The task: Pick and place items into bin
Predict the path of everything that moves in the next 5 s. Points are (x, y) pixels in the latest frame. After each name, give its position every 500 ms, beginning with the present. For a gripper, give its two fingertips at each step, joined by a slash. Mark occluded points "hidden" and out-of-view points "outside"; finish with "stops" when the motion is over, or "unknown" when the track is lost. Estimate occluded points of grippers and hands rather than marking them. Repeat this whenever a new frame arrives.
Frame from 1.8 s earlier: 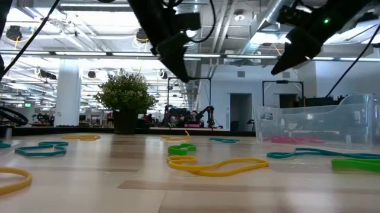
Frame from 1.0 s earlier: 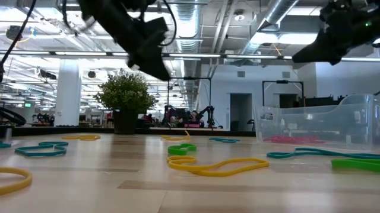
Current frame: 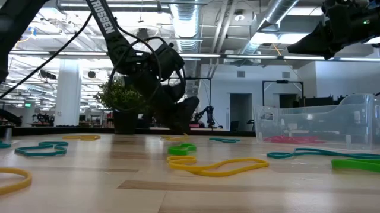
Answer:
yellow rubber band: (176, 137) (177, 137) (178, 137) (179, 137) (179, 138) (178, 138) (175, 137) (174, 137) (173, 138) (175, 136) (185, 130)
robot's left gripper: (183, 131)/(188, 131) (188, 131)/(189, 131) (223, 102)/(223, 102) (195, 121)/(200, 121) (189, 123)/(197, 125) (183, 133)/(189, 136) (247, 85)/(247, 85) (200, 114)/(202, 115) (181, 133)/(188, 136) (183, 139)/(190, 140) (192, 138)/(192, 138)

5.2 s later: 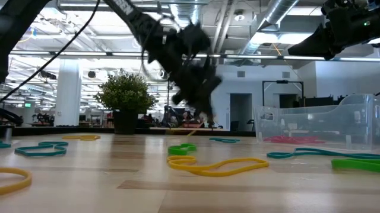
yellow rubber band: (189, 126) (257, 91) (299, 79) (304, 104) (311, 135) (313, 141) stops
robot's left gripper: (214, 116)/(214, 116) (264, 48)/(264, 48) (297, 51)/(297, 51) (306, 68)/(306, 68) (307, 82)/(309, 80) (301, 81)/(305, 77) (202, 91)/(203, 89) (113, 119)/(110, 118) (100, 135)/(99, 137) (97, 125)/(97, 127) (90, 137)/(89, 139)

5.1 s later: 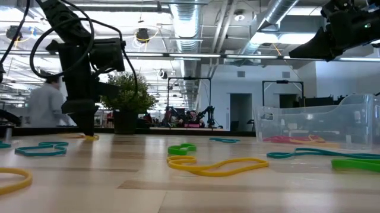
yellow rubber band: (81, 137) (120, 135) (148, 127) (166, 136) (177, 141) (177, 141) (183, 134) (209, 101) (222, 90) (216, 96) (216, 94)
robot's left gripper: (87, 139)/(86, 141) (110, 137)/(110, 137) (161, 100)/(161, 100) (186, 59)/(186, 59) (173, 118)/(174, 117) (172, 136)/(174, 136) (173, 145)/(173, 146) (219, 88)/(219, 88) (226, 74)/(226, 74) (221, 80)/(221, 80) (223, 77)/(223, 77)
robot's right gripper: (289, 55)/(289, 56) (288, 52)/(289, 53) (288, 45)/(287, 47) (262, 51)/(261, 52) (252, 44)/(252, 45) (252, 46)/(252, 46) (252, 46)/(252, 46) (250, 48)/(247, 49) (226, 70)/(224, 69) (219, 85)/(220, 80) (220, 84)/(221, 80)

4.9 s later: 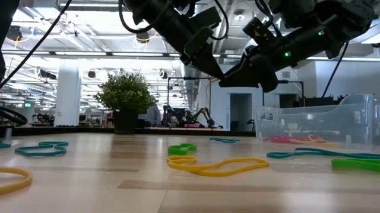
yellow rubber band: (216, 95) (216, 93) (216, 95) (262, 89) (299, 89) (298, 114) (287, 135) stops
robot's left gripper: (223, 77)/(223, 77) (224, 75)/(224, 75) (220, 77)/(222, 77) (210, 76)/(214, 78) (204, 82)/(208, 84) (203, 83)/(206, 86) (184, 87)/(187, 89) (176, 67)/(176, 63) (201, 41)/(198, 28) (210, 103)/(205, 91) (190, 123)/(172, 108)
robot's right gripper: (220, 84)/(221, 79) (221, 82)/(221, 82) (221, 82)/(221, 82) (243, 71)/(243, 71) (303, 69)/(303, 69) (304, 99)/(302, 98) (296, 94)/(293, 92) (292, 67)/(288, 67) (291, 46)/(286, 47) (275, 25)/(270, 27) (272, 52)/(267, 52)

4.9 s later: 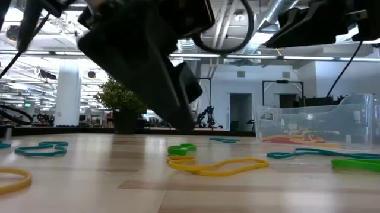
yellow rubber band: (216, 166) (217, 166) (217, 166) (219, 165) (223, 119) (232, 102) (233, 101) (233, 101) (229, 105) (263, 82) (301, 75)
robot's left gripper: (191, 123)/(175, 109) (198, 163)/(184, 164) (199, 176)/(187, 182) (190, 184)/(189, 184) (220, 95)/(220, 95) (236, 82)/(236, 82) (237, 80)/(237, 80) (236, 80)/(236, 80) (232, 84)/(232, 84) (227, 85)/(230, 87) (224, 89)/(226, 91)
robot's right gripper: (272, 46)/(267, 46) (266, 38)/(261, 39) (285, 26)/(277, 27) (313, 8)/(301, 11) (294, 24)/(283, 28) (247, 72)/(235, 71) (240, 99)/(231, 94) (238, 92)/(235, 90) (239, 95)/(239, 94) (242, 81)/(242, 81) (292, 67)/(292, 67)

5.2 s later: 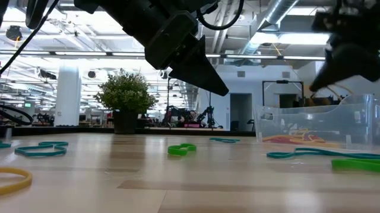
yellow rubber band: (321, 97) (313, 117) (303, 138) stops
yellow rubber band: (7, 180) (7, 180) (7, 180) (7, 180) (7, 180) (7, 180) (7, 180) (7, 181) (16, 175) (95, 135) (275, 66)
robot's left gripper: (224, 89)/(226, 91) (224, 89)/(226, 91) (224, 89)/(226, 91) (198, 46)/(196, 42) (147, 51)/(133, 41) (82, 116)/(46, 105) (60, 166)/(23, 166) outside outside (121, 86)/(121, 86) (259, 22)/(259, 22)
robot's right gripper: (312, 90)/(312, 90) (317, 111)/(317, 110) (310, 109)/(310, 105) (306, 65)/(305, 63) outside outside outside outside outside outside outside/(360, 2)

